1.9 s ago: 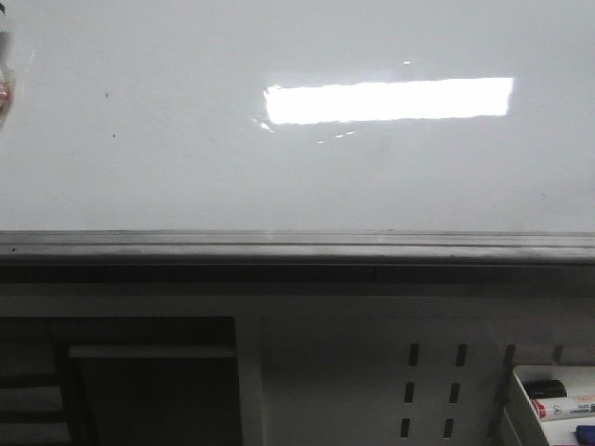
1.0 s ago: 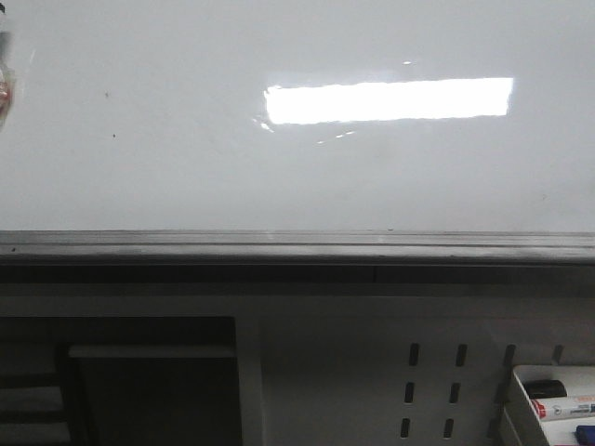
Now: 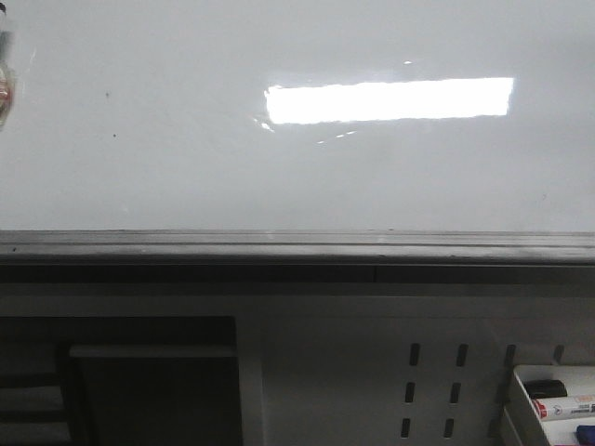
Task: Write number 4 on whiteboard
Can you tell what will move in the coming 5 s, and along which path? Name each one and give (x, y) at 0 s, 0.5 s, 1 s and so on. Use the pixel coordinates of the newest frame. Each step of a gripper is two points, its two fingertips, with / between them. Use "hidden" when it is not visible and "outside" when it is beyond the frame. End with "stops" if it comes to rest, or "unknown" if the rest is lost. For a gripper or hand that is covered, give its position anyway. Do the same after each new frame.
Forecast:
black whiteboard marker wrapped in tape: (3, 79) (3, 79) (3, 79) (3, 79) (3, 79) (3, 79) (4, 78) (5, 76) (6, 54) (41, 34) (91, 31)
robot's left gripper: outside outside outside outside outside outside/(9, 94) outside/(12, 93) outside/(12, 94) outside/(0, 83) (15, 38)/(21, 39) (108, 59)/(105, 61)

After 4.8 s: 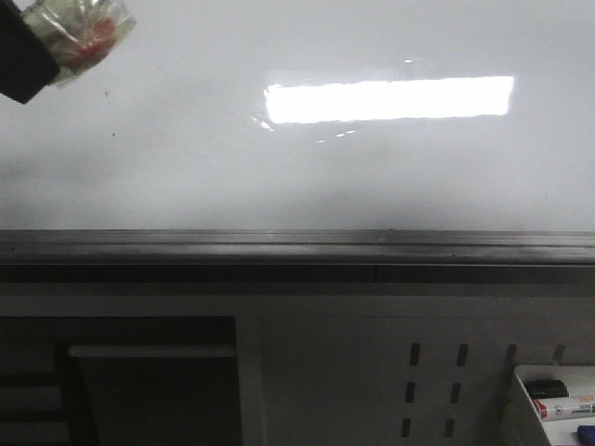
black whiteboard marker wrapped in tape: (77, 24) (112, 42) (124, 51) (122, 53) (178, 44) (321, 18) (393, 6) (358, 14) (328, 65) (327, 77) (340, 58)
robot's left gripper: (71, 33)/(70, 33) (133, 52)/(129, 55) (123, 62)/(119, 66) (127, 58)/(124, 62) (129, 35)/(120, 50) outside outside outside outside stops
robot's right gripper: outside outside outside outside outside outside outside outside outside (394, 52)/(406, 54) (355, 52)/(366, 53)

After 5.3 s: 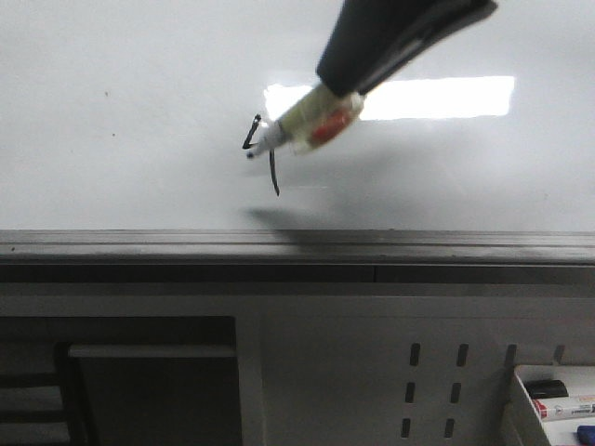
black whiteboard marker wrapped in tape: (333, 98) (311, 68) (299, 60) (260, 44) (220, 28) (124, 20) hidden hidden hidden hidden hidden
robot's left gripper: outside (152, 38)/(162, 67) (271, 59)/(285, 90) (287, 63)/(291, 73) (289, 60)/(292, 68) (114, 26)/(121, 31) outside outside outside outside outside
robot's right gripper: (346, 71)/(357, 71) (362, 18)/(358, 9) outside outside outside outside outside outside outside outside outside

